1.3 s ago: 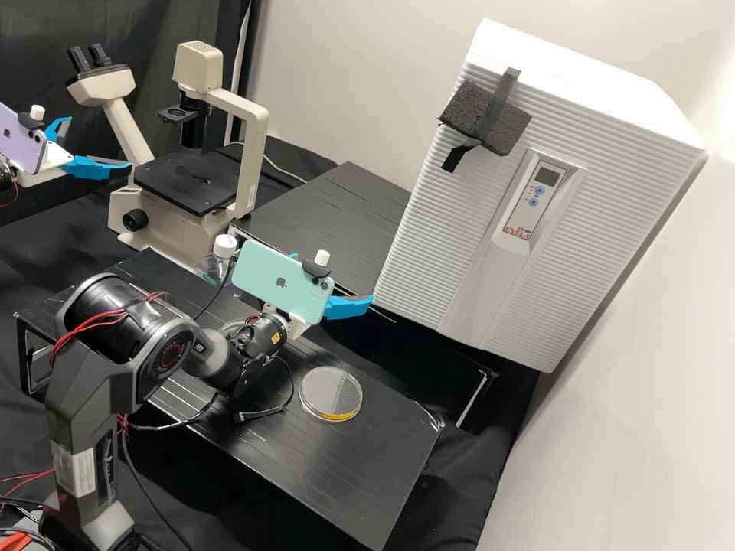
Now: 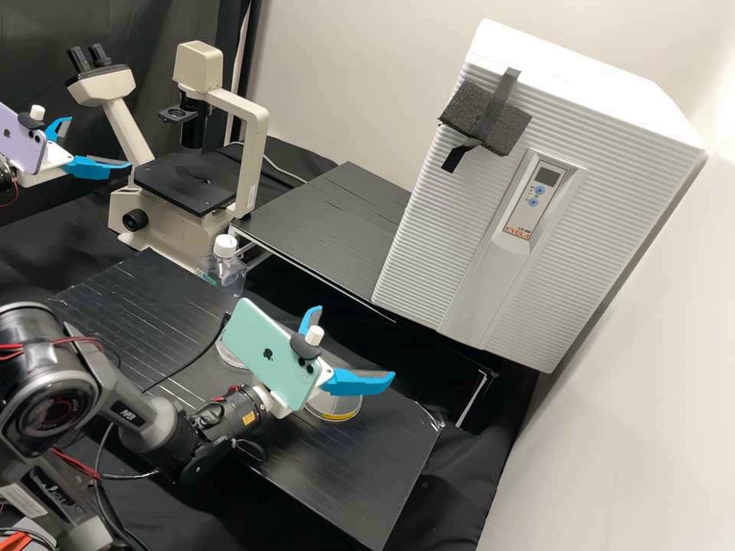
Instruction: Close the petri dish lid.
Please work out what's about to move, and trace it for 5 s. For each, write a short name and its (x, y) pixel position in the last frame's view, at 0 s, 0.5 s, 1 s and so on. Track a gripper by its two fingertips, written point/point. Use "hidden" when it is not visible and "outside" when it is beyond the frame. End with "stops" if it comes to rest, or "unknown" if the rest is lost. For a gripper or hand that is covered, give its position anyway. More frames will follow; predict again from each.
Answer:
robot's right gripper: (386, 381)/(315, 314) (379, 403)/(310, 335) (381, 408)/(312, 340) (383, 416)/(315, 344) (381, 416)/(312, 346) (375, 410)/(303, 342) (376, 409)/(303, 341) (379, 417)/(304, 354) (372, 405)/(314, 359) stops

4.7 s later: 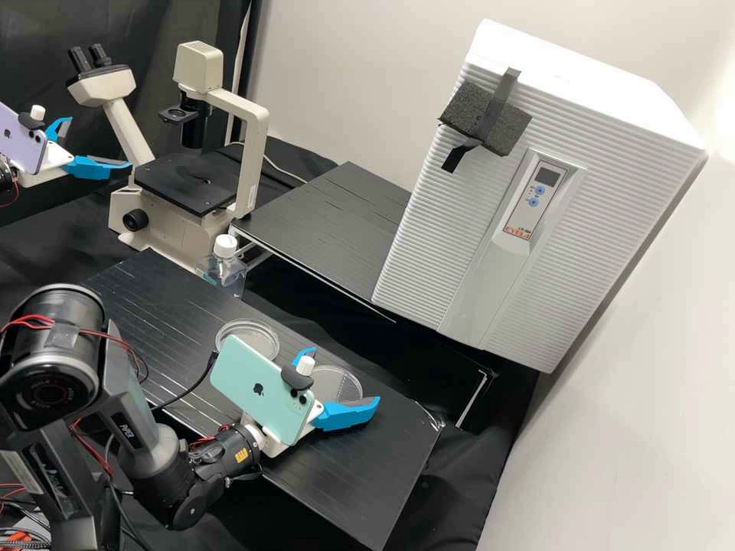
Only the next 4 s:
clear petri dish lid: (331, 391) (331, 387) (286, 321) (239, 319) (247, 330) (246, 336) stops
robot's right gripper: (371, 404)/(313, 358) (370, 404)/(314, 353) (327, 331)/(257, 292) (282, 314)/(205, 295) (293, 326)/(218, 306) (292, 333)/(216, 314) (300, 347)/(198, 324) (300, 343)/(198, 317) (325, 336)/(227, 293)

